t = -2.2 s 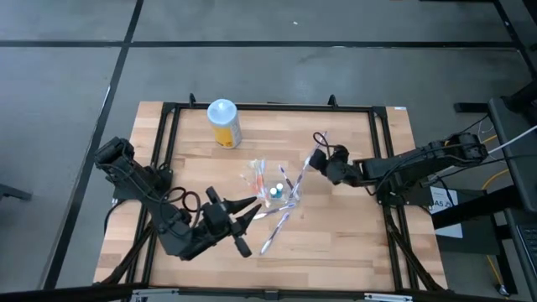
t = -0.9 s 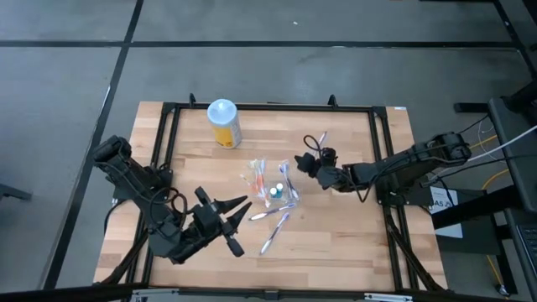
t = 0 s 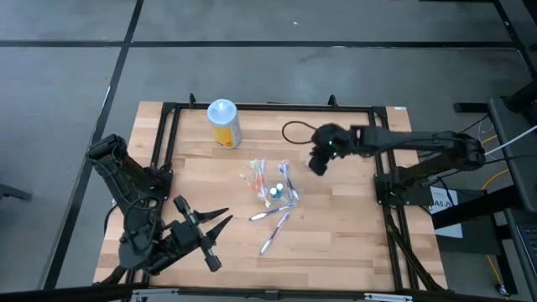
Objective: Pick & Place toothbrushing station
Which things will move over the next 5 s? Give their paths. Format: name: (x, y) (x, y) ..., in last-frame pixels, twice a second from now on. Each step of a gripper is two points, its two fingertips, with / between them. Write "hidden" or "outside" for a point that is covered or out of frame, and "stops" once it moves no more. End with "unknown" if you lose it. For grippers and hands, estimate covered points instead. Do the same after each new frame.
robot's right gripper: (309, 156)/(312, 152) (324, 163)/(323, 157) (317, 170)/(314, 166) (307, 173)/(304, 170) (303, 170)/(302, 167) (306, 167)/(305, 164) (306, 169)/(303, 163) (305, 172)/(303, 165) (302, 166)/(302, 166) (300, 152)/(300, 152) (306, 129)/(306, 129)

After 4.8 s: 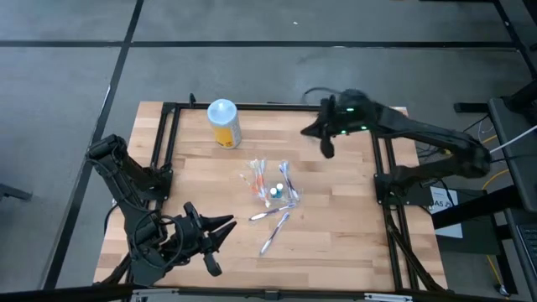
purple and white toothbrush: (312, 139) (312, 163) (289, 185) (290, 185) (291, 181) stops
robot's left gripper: (234, 217)/(237, 222) (230, 223)/(233, 229) (222, 235)/(224, 241) (218, 245)/(219, 251) (221, 245)/(222, 251) (226, 242)/(227, 248) (233, 252)/(234, 257) (252, 268)/(254, 271) (263, 244)/(267, 249) (262, 248)/(266, 252) (258, 254)/(258, 254)
robot's right gripper: (300, 135)/(300, 135) (302, 153)/(302, 153) (277, 180)/(277, 180) (280, 180)/(280, 180) (286, 160)/(287, 159) (286, 156)/(288, 150) (311, 218)/(309, 211) (322, 229)/(319, 222) (333, 237)/(329, 230) (338, 240)/(334, 233) (345, 239)/(340, 232)

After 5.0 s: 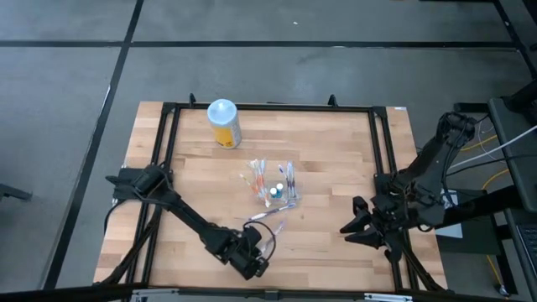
purple and white toothbrush: (271, 240) (276, 241) (286, 230) (290, 228) (291, 229) (291, 230) (292, 227) (294, 210) (296, 192) (298, 184) (299, 182)
robot's left gripper: (258, 254)/(258, 254) (265, 263)/(265, 263) (278, 249)/(278, 249) (281, 247)/(281, 247) (279, 250)/(279, 250) (278, 257)/(278, 257) (282, 250)/(282, 250) (256, 239)/(259, 248) (221, 245)/(223, 257) (224, 251)/(225, 263) (233, 250)/(234, 262)
robot's right gripper: (345, 239)/(340, 232) (324, 251)/(321, 242) (297, 235)/(296, 228) (295, 231)/(293, 222) (296, 230)/(295, 221) (290, 221)/(289, 212) (291, 223)/(290, 221) (303, 209)/(303, 208) (299, 174)/(300, 173) (301, 175)/(302, 174) (297, 184)/(298, 181)

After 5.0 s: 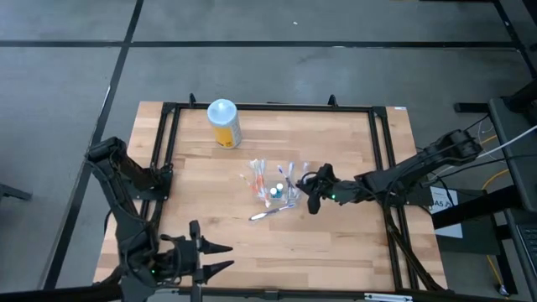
purple and white toothbrush: (273, 211) (273, 211) (273, 211) (273, 211) (273, 212) (275, 228) (294, 239) (303, 236) (301, 239) (303, 234) (307, 213)
robot's left gripper: (233, 250)/(234, 262) (235, 246)/(237, 257) (237, 239)/(238, 245) (251, 221)/(255, 232) (260, 214)/(263, 221) (262, 238)/(262, 238) (276, 247)/(276, 247) (286, 250)/(286, 250) (286, 253)/(286, 253) (280, 253)/(280, 256) (243, 251)/(243, 263)
robot's right gripper: (297, 184)/(298, 181) (299, 185)/(302, 179) (314, 205)/(313, 197) (336, 219)/(334, 210) (347, 230)/(345, 221) (346, 243)/(343, 233) (340, 256)/(338, 245) (314, 245)/(312, 234) (302, 233)/(300, 224) (303, 225)/(303, 224) (301, 203)/(302, 202)

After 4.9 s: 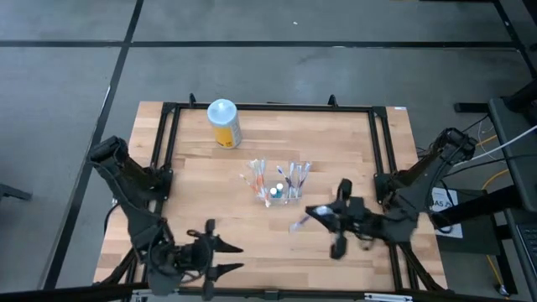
purple and white toothbrush: (309, 218) (300, 194) (298, 187) (295, 187) stops
robot's left gripper: (246, 251)/(247, 263) (240, 259)/(241, 268) (238, 263)/(238, 272) (238, 263)/(239, 271) (238, 262)/(239, 270) (238, 263)/(238, 271) (243, 258)/(243, 267) (245, 180)/(243, 186) (225, 177)/(224, 182) (209, 167)/(207, 172) (211, 170)/(210, 174)
robot's right gripper: (307, 211)/(307, 210) (295, 184)/(296, 183) (297, 176)/(297, 175) (295, 181)/(296, 180) (288, 183)/(291, 176) (288, 184)/(292, 174) (320, 193)/(314, 180) (352, 175)/(346, 161) (366, 168)/(361, 154) (372, 169)/(367, 155) (371, 169)/(367, 154)

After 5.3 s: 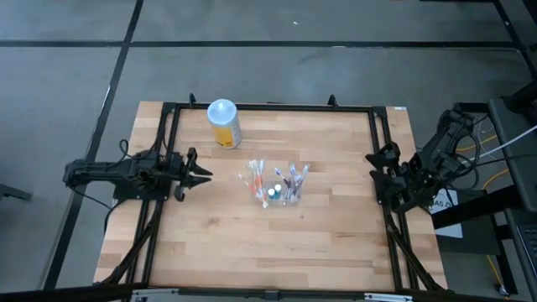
robot's right gripper: (371, 173)/(367, 157) (352, 180)/(354, 164) (327, 207)/(323, 191) (332, 192)/(328, 178) (337, 191)/(333, 177) (341, 192)/(337, 178) (339, 190)/(337, 175) (341, 193)/(337, 179) (340, 188)/(336, 175) stops

